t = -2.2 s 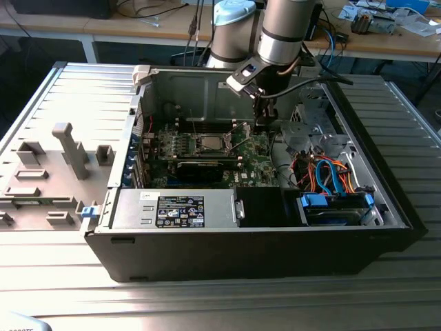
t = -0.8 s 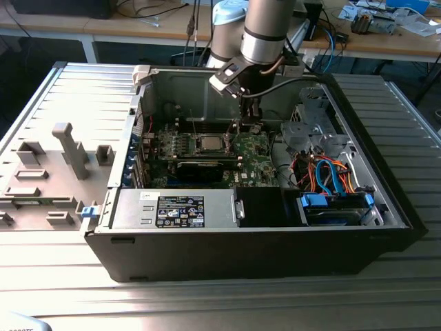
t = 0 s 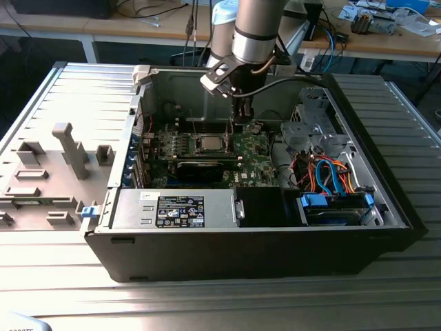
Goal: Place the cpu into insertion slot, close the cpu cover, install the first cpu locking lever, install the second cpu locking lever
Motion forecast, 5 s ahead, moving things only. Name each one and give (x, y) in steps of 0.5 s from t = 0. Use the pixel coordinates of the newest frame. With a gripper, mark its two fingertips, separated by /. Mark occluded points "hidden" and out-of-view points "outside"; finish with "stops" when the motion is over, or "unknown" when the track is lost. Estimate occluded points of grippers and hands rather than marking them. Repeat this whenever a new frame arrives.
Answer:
metal cpu socket cover: (228, 133) (221, 137) (215, 141) stops
gripper: (236, 131)/(236, 131) (232, 131)/(232, 130) (223, 133)/(223, 133) (222, 133)/(222, 133) (220, 134)/(220, 134) (218, 135)/(218, 134) (214, 136)/(214, 136) (212, 137)/(212, 136) (210, 138)/(209, 137) (208, 139)/(208, 139) (207, 140)/(207, 140)

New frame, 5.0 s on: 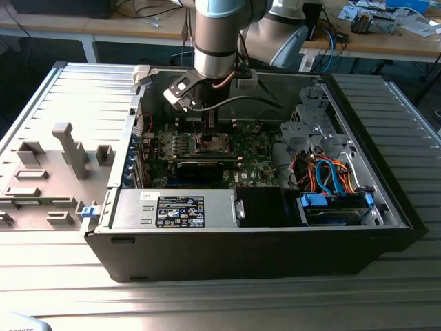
gripper: (207, 140)/(207, 140) (206, 141)/(206, 141) (206, 143)/(206, 142) (206, 143)/(206, 143) (207, 143)/(207, 143) (211, 142)/(211, 142) (214, 139)/(214, 139) (215, 136)/(215, 136) stops

